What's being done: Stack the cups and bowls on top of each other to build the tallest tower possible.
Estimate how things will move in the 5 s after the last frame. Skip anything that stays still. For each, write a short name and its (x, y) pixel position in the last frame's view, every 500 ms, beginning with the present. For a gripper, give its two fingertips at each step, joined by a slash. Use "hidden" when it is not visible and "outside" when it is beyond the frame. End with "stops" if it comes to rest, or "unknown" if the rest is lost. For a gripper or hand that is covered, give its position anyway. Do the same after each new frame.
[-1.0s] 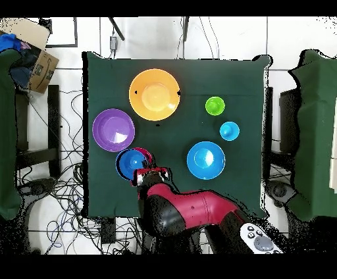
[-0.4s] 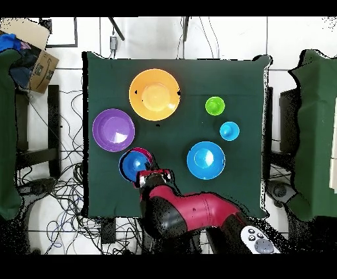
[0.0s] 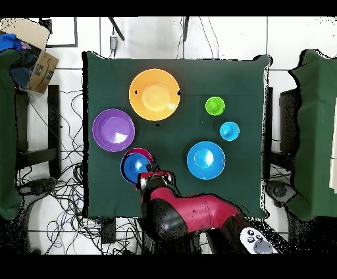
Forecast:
small blue bowl: (136, 168) (134, 170) (135, 171) (134, 172) (131, 171) (133, 168) (135, 164) (133, 162) (133, 163) (134, 162) (140, 162)
gripper: (149, 164)/(149, 164) (148, 166)/(148, 166) (148, 166)/(148, 166) (146, 167)/(146, 167) (143, 167)/(143, 167) (146, 164)/(146, 164) (148, 158)/(148, 158) (146, 157)/(146, 157) (146, 157)/(146, 157) (148, 157)/(148, 157) (153, 156)/(153, 156)

